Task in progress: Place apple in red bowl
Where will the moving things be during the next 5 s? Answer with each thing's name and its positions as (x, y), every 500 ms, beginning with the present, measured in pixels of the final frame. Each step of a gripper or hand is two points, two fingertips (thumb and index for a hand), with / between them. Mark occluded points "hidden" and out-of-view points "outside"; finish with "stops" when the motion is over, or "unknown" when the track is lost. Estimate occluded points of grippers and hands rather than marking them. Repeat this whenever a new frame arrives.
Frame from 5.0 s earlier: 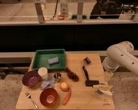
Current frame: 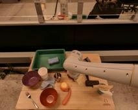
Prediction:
robot's right gripper: (79, 83)/(68, 72) (77, 83)/(65, 73) (75, 83)/(63, 74) (74, 83)/(62, 75) (73, 84)/(61, 76) (72, 84)/(60, 76) (72, 85)/(60, 77) (71, 85)/(59, 77) (71, 86)/(59, 78) (71, 87)/(59, 78) (71, 87)/(59, 79)

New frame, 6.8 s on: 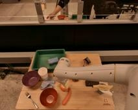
apple: (64, 86) (64, 86) (64, 86) (64, 86) (64, 86) (62, 86) (61, 86) (60, 86) (56, 84) (50, 86) (48, 93)
human hand: (51, 18)/(47, 18) (61, 19)/(58, 19) (63, 14)/(60, 15) outside outside outside outside outside outside outside outside
robot's right gripper: (67, 86)/(54, 78) (70, 87)/(58, 78) (72, 88)/(60, 79) (72, 88)/(61, 80) (70, 88)/(60, 81) (66, 87)/(56, 80) (65, 88)/(55, 81) (63, 88)/(56, 83) (59, 86)/(51, 82) (53, 87)/(44, 84) (52, 94)/(42, 91)

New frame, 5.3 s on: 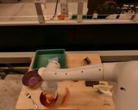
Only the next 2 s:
robot's right gripper: (54, 96)/(44, 93) (57, 98)/(41, 93) (55, 96)/(39, 92) (54, 94)/(37, 91) (53, 94)/(37, 91)

